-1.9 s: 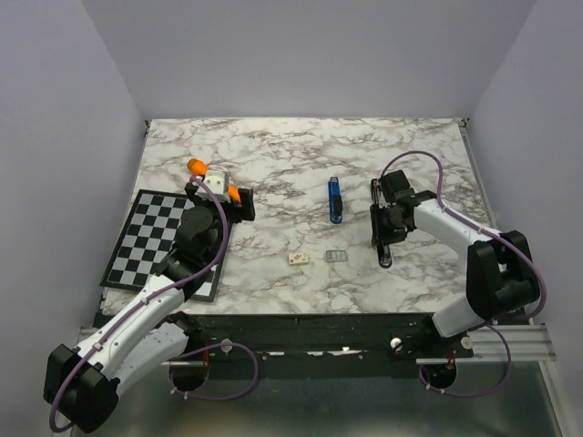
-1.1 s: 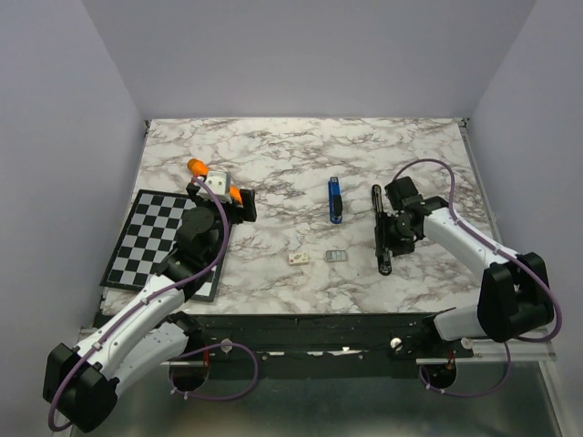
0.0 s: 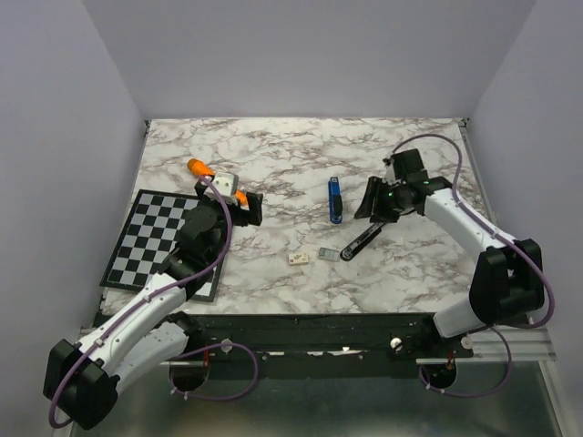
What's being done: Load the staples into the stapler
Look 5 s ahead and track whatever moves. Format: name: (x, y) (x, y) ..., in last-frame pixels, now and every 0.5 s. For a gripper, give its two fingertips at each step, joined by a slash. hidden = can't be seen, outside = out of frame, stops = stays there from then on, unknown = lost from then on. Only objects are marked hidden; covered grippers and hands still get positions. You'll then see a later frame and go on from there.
robot's left gripper: (230, 186)/(261, 193) (283, 204)/(305, 224) (323, 218)/(339, 238) (346, 239)/(358, 257) (350, 249)/(353, 253) stops
robot's right gripper: (356, 216)/(370, 220) (396, 188)/(417, 205) (404, 193)/(418, 206) (405, 200)/(412, 206) (407, 201)/(410, 203) (412, 197)/(415, 200) (384, 217)/(384, 217) (380, 217)/(392, 224) (410, 192)/(435, 203) (402, 192)/(419, 196) (399, 194)/(407, 195)

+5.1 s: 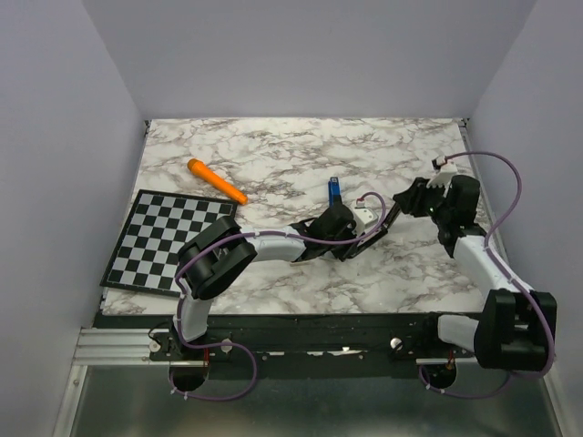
black stapler: (373, 232) (364, 238) (357, 241) (350, 244) (348, 243) (346, 241) hidden hidden hidden (349, 252) (354, 264)
robot's left gripper: (353, 248)/(355, 251) (348, 251)/(351, 254) (345, 253)/(348, 255) (341, 247)/(348, 254) (335, 242)/(346, 253) (320, 223)/(337, 236) (245, 199)/(269, 196) (213, 199)/(241, 199) (210, 197)/(240, 198) stops
robot's right gripper: (394, 196)/(403, 196) (377, 212)/(387, 210) (361, 219)/(373, 216) (357, 221)/(369, 218) (350, 222)/(362, 219) (348, 220)/(360, 217) (346, 221)/(357, 219) (349, 234)/(362, 229) (337, 242)/(356, 237) (333, 243)/(345, 240) (333, 248)/(342, 246)

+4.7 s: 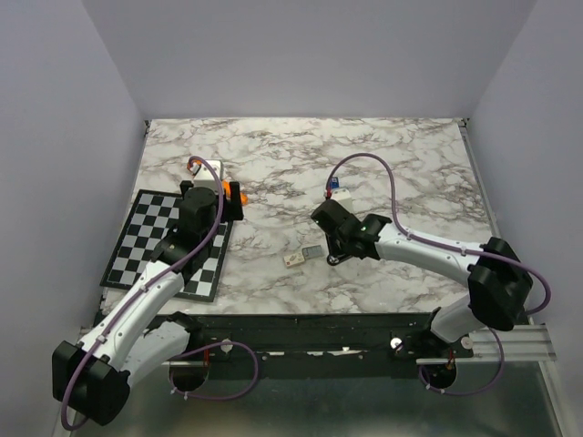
black stapler: (351, 253) (356, 271) (361, 289) (364, 295) (365, 299) (368, 266) (362, 224) (362, 218) stops
robot's right gripper: (334, 245)/(344, 242) (334, 246)/(344, 245) (347, 256)/(358, 255) (358, 240)/(382, 242) (366, 284)/(385, 286) (370, 257)/(377, 258) (359, 201)/(377, 201) (361, 221)/(377, 222) (362, 234)/(370, 235) (362, 234)/(370, 235) (363, 212)/(385, 213)

